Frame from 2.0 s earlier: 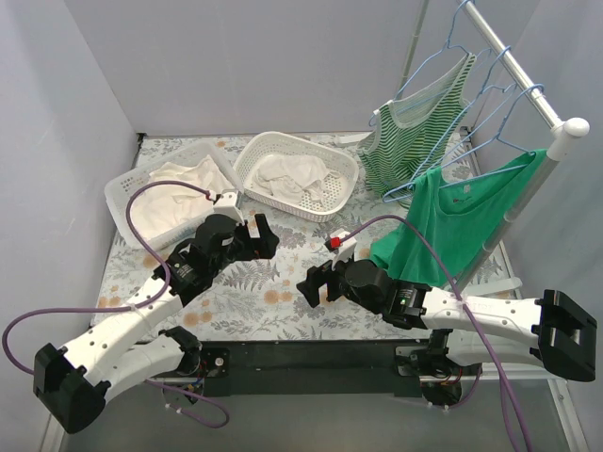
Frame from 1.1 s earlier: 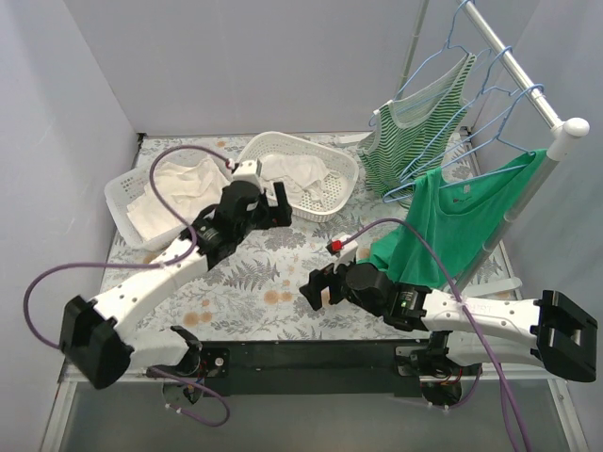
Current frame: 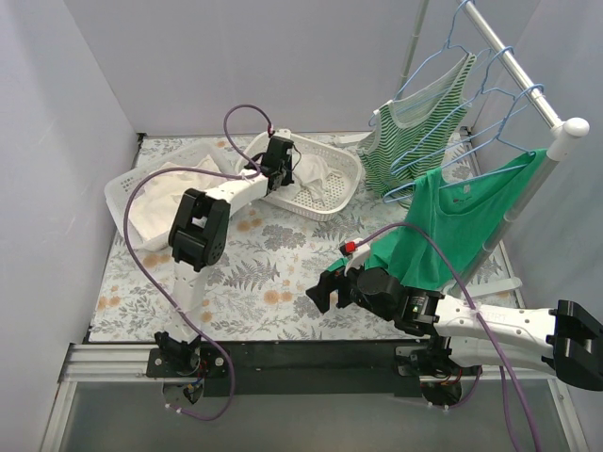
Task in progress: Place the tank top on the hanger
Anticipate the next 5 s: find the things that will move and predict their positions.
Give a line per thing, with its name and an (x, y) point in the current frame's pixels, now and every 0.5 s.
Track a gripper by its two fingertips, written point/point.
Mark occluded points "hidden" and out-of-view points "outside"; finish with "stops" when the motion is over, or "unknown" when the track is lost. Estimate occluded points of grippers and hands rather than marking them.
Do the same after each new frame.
white tank top: (298, 176) (272, 132) (265, 187) (253, 263) (253, 263) (253, 263) (253, 263) (256, 262) (259, 261) (243, 252) (268, 206)
robot's left gripper: (283, 176)/(284, 177) (267, 103)/(269, 103) (245, 157)/(247, 157) (234, 250)/(249, 247) (286, 284)/(292, 285) (294, 291)/(300, 292) (294, 294)/(295, 294) (278, 264)/(280, 264) (268, 261)/(269, 261) (214, 201)/(215, 201) (199, 136)/(201, 136)
robot's right gripper: (307, 290)/(331, 276) (308, 283)/(334, 269) (310, 272)/(337, 259) (312, 279)/(339, 270) (322, 281)/(343, 276) (327, 282)/(348, 279) (325, 284)/(346, 280) (298, 275)/(316, 270) (298, 271)/(298, 271) (285, 214)/(285, 214) (307, 115)/(307, 115)

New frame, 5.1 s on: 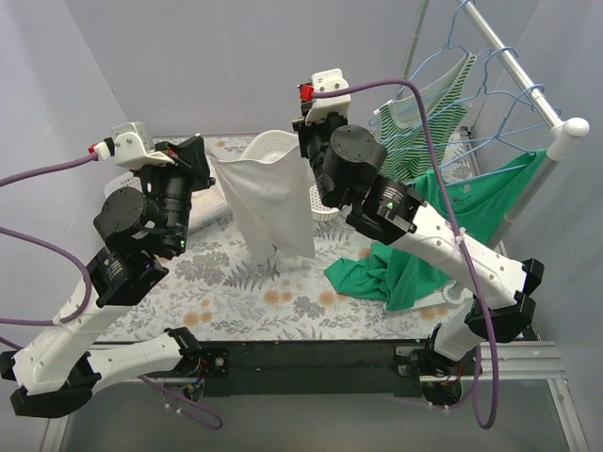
white tank top: (271, 201) (270, 243) (269, 252) stops
blue wire hanger: (460, 115) (460, 115) (469, 115) (469, 115) (469, 115) (469, 115) (469, 115) (469, 114) (470, 92) (446, 100) (384, 128)
robot's left gripper: (198, 136)/(200, 135) (237, 238)/(240, 237) (243, 225)/(267, 218) (331, 118)/(356, 132) (379, 114)/(391, 132) (390, 132)/(398, 146) (398, 140)/(402, 148) (403, 149)/(404, 150) (400, 137)/(401, 138) (378, 145)/(379, 147) (319, 178)/(321, 179)
robot's right gripper: (309, 109)/(309, 109) (302, 232)/(302, 232) (296, 278)/(312, 269) (295, 308)/(311, 295) (290, 312)/(305, 297) (291, 313)/(305, 299) (292, 314)/(306, 299) (292, 314)/(306, 300) (293, 314)/(307, 299) (294, 313)/(309, 298) (296, 309)/(312, 294)

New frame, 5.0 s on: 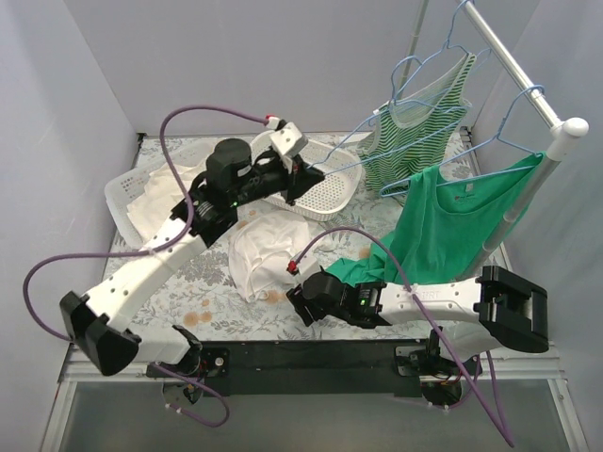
white tank top: (270, 251) (270, 251) (270, 251) (270, 251) (270, 251) (277, 245) (280, 240) stops
blue wire hanger: (390, 124) (323, 163) (270, 186) (254, 186) (247, 187) (252, 190) (261, 193) (270, 195) (279, 199) (287, 202) (291, 205)
robot's left gripper: (324, 175)/(325, 177) (260, 226)/(262, 228) (222, 251)/(224, 252) (209, 251)/(211, 252) (201, 256)/(203, 257) (207, 257)/(209, 258) (216, 256)/(218, 256) (224, 255)/(226, 256) (232, 255)/(234, 256) (245, 256)/(247, 257) (260, 256)/(262, 257)
robot's right gripper: (296, 309)/(312, 294) (302, 292)/(320, 280) (303, 286)/(315, 280) (311, 291)/(313, 290) (316, 243)/(316, 243) (324, 188)/(324, 188) (320, 173)/(320, 173) (322, 182)/(322, 182) (323, 181)/(323, 181) (305, 195)/(305, 195) (301, 202)/(305, 200)

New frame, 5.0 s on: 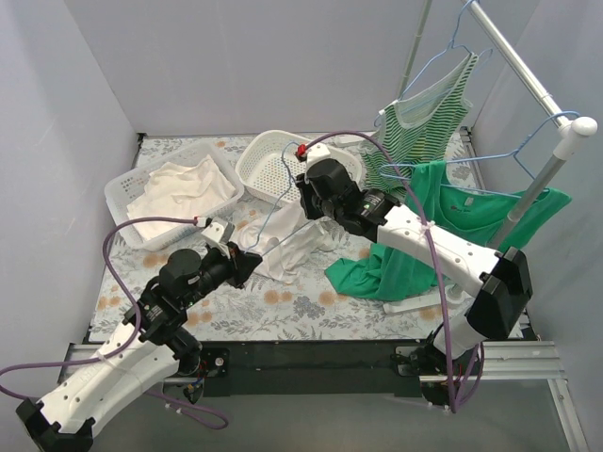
blue wire hanger: (291, 205) (291, 204) (291, 204) (291, 204) (291, 204) (294, 208) (303, 216) (311, 215) (315, 213) stops
robot's left gripper: (260, 256)/(262, 257) (263, 256)/(264, 256) (264, 256)/(266, 257) (263, 258)/(264, 258) (263, 258)/(265, 258) (263, 259)/(265, 260) (248, 256)/(263, 255) (251, 270)/(261, 267) (259, 279)/(264, 277) (283, 285)/(294, 285) (296, 281)/(308, 283)
robot's right gripper: (301, 202)/(305, 200) (286, 213)/(301, 200) (276, 189)/(296, 174) (261, 187)/(283, 172) (262, 185)/(286, 172) (280, 175)/(280, 175) (291, 184)/(291, 184) (307, 182)/(307, 182) (318, 181)/(318, 181) stops

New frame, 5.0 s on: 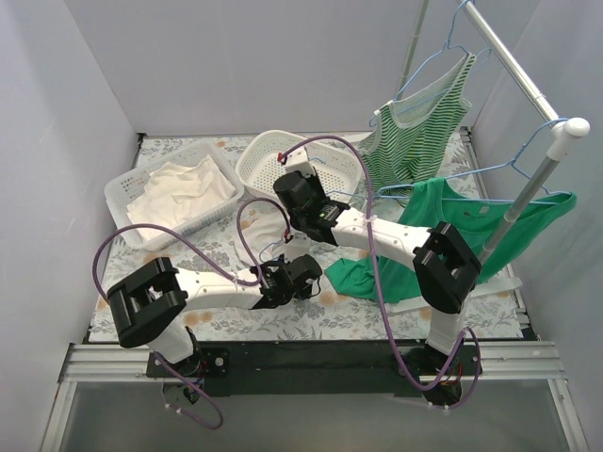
white tank top: (281, 243) (281, 243) (280, 242) (280, 241) (284, 239) (288, 237) (288, 229) (267, 227) (275, 231) (284, 234) (285, 234)
blue wire hanger: (316, 213) (316, 213) (314, 210) (313, 207) (310, 199) (299, 194) (292, 172) (278, 152) (278, 158) (280, 166) (283, 170)
robot's left gripper: (296, 281)/(308, 283) (306, 280)/(308, 280) (265, 281)/(266, 280) (252, 266)/(253, 265) (255, 248)/(255, 247) (258, 228)/(259, 227) (243, 207)/(259, 202) (223, 145)/(244, 151) (243, 186)/(273, 197) (217, 200)/(245, 208) (238, 184)/(262, 192)
robot's right gripper: (316, 181)/(316, 181) (315, 182)/(315, 182) (315, 178)/(315, 178) (317, 176)/(317, 176) (315, 171)/(315, 171) (297, 163)/(297, 163) (282, 132)/(282, 132) (269, 103)/(269, 103) (271, 111)/(271, 111) (267, 119)/(267, 119) (271, 118)/(271, 118)

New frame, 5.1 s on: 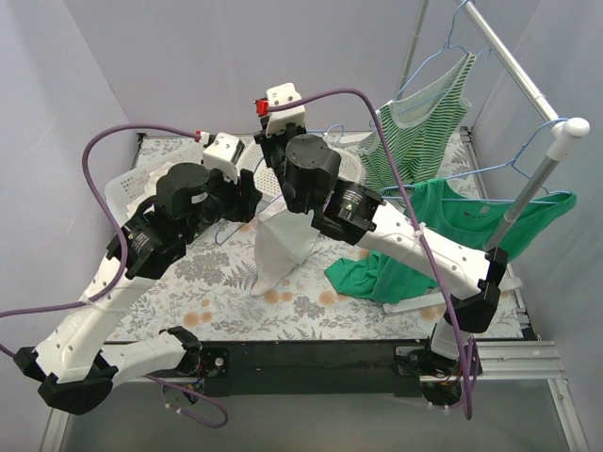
white tank top: (285, 234) (287, 235) (282, 229) (281, 221) (316, 204) (355, 187) (396, 189) (423, 179) (443, 179) (451, 188) (452, 196)
blue wire hanger: (284, 171) (279, 178) (271, 167) (273, 152) (321, 134) (366, 103) (432, 118) (467, 110) (488, 118) (495, 134) (497, 142)
robot's left gripper: (243, 187)/(260, 193) (254, 204)/(256, 205) (245, 201)/(247, 202) (246, 187)/(248, 189) (291, 159)/(293, 161) (332, 126)/(333, 128) (395, 134)/(396, 136) (424, 132)/(425, 134) (443, 140)/(444, 141) (445, 148)/(447, 150) (432, 127)/(448, 147)
robot's right gripper: (272, 121)/(272, 121) (269, 140)/(270, 140) (267, 185)/(296, 163) (275, 297)/(285, 267) (271, 339)/(276, 312) (265, 339)/(271, 313) (262, 337)/(268, 312) (261, 343)/(268, 317) stops

